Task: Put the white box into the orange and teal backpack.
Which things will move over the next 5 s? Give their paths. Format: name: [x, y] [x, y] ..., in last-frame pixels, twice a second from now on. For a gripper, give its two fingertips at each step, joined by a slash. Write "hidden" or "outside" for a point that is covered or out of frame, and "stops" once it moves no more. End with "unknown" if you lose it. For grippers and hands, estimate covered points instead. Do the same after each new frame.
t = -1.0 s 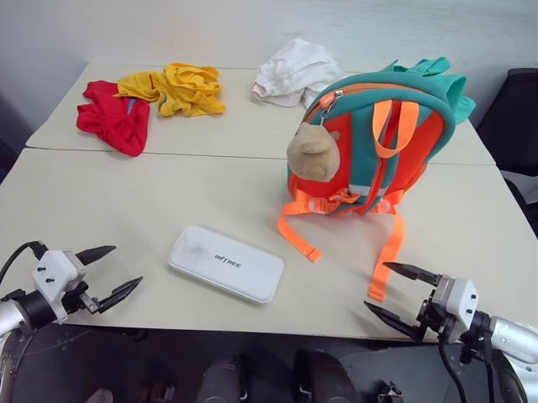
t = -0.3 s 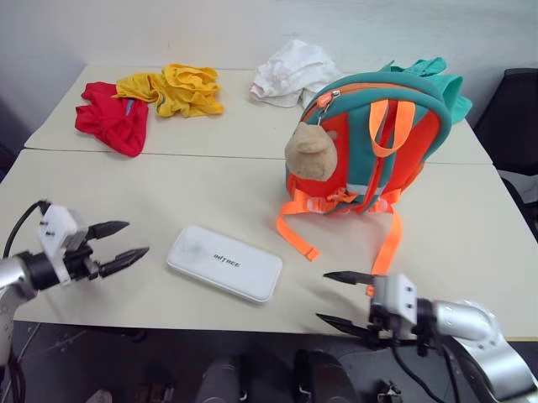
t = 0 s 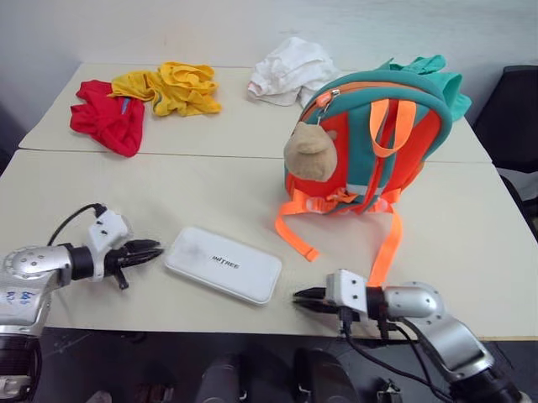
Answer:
white box: [225, 264] [241, 265] [259, 262] [259, 262] [252, 260] [248, 256] [176, 220] [180, 217] [155, 202] [131, 186] [117, 177]
orange and teal backpack: [367, 145] [367, 145] [367, 145] [367, 145] [367, 145] [367, 145] [367, 145] [354, 143] [338, 162] [322, 181] [314, 198]
beige plush keychain: [313, 153] [313, 153] [313, 153] [313, 153] [313, 153] [313, 153] [313, 153] [300, 151] [285, 179] [269, 207] [252, 230]
left gripper: [161, 243]/[164, 250] [185, 259]/[184, 265] [202, 264]/[201, 270] [181, 249]/[175, 252] [220, 249]/[212, 259] [233, 254]/[225, 259] [161, 226]/[158, 234] [166, 226]/[162, 234] [143, 213]/[141, 222] [121, 200]/[120, 210] [106, 195]/[107, 206]
right gripper: [293, 294]/[293, 301] [298, 278]/[298, 282] [324, 265]/[324, 269] [328, 266]/[328, 269] [308, 264]/[308, 267] [304, 261]/[304, 265] [393, 228]/[379, 250] [370, 156]/[348, 185] [349, 185]/[332, 207] [328, 214]/[316, 229] [312, 240]/[301, 251]

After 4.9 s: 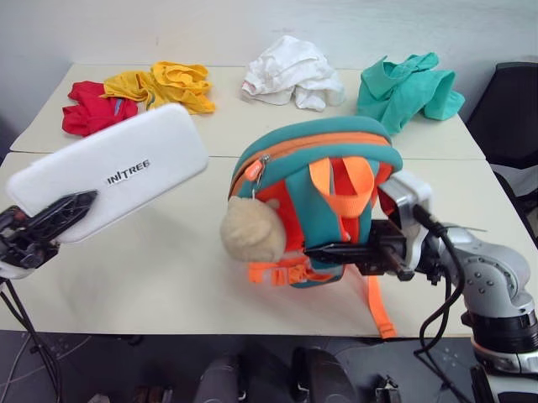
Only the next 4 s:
white box: [108, 173] [152, 193] [233, 187] hidden hidden hidden hidden hidden hidden
orange and teal backpack: [314, 198] [315, 198] [319, 198] [316, 196] [320, 193] [318, 193] [314, 186] [289, 187] [298, 191]
beige plush keychain: [253, 230] [250, 231] [244, 228] [234, 222] [241, 215] [249, 216] [240, 191] [193, 222] [199, 240]
left gripper: [97, 191]/[99, 202] [138, 211]/[138, 220] [212, 203]/[212, 196] [265, 188]/[265, 178] [234, 184]/[232, 212] [229, 196]/[229, 232] [227, 183]/[229, 197] [185, 217]/[186, 228] [187, 232]/[194, 253]
right gripper: [313, 239]/[303, 251] [307, 241]/[296, 252] [306, 241]/[296, 253] [302, 238]/[291, 249] [300, 229]/[289, 240] [298, 223]/[287, 234] [294, 220]/[283, 230] [294, 220]/[283, 229] [324, 222]/[309, 240]

